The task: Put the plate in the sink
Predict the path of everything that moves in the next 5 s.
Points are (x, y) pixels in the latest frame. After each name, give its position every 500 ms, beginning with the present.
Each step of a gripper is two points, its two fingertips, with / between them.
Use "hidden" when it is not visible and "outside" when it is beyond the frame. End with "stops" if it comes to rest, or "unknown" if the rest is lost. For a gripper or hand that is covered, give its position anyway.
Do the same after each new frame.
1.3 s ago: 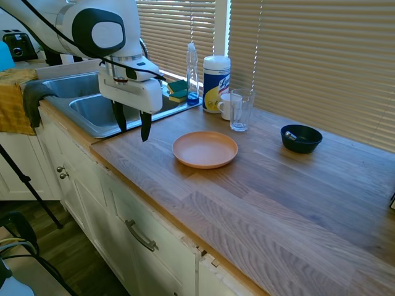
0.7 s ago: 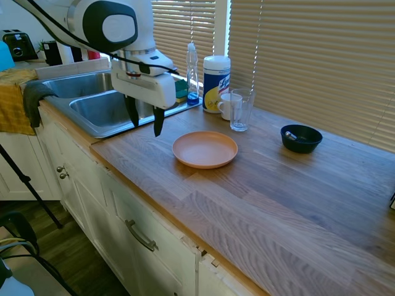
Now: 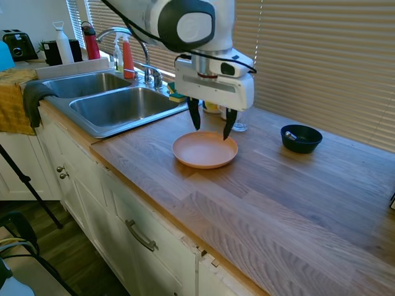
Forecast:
orange plate: (205, 150) (205, 150) (205, 150) (204, 150) (203, 149) (202, 149) (199, 148) (184, 128) (165, 103) (143, 92) (115, 91)
gripper: (225, 136)/(200, 127) (243, 148)/(217, 139) (242, 157)/(217, 148) (240, 159)/(215, 149) (235, 157)/(220, 151) (231, 157)/(226, 155) (228, 154)/(227, 153) (223, 137)/(223, 137) (188, 103)/(188, 103) (166, 93)/(166, 93) (137, 90)/(137, 90)

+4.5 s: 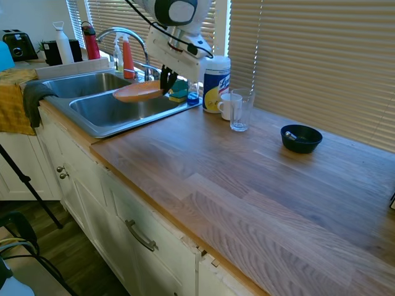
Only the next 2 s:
orange plate: (139, 91) (115, 93) (115, 115) hidden hidden
gripper: (164, 92)/(164, 92) (136, 90)/(136, 90) (133, 110)/(133, 110) (135, 120)/(135, 120) (138, 120)/(134, 119)

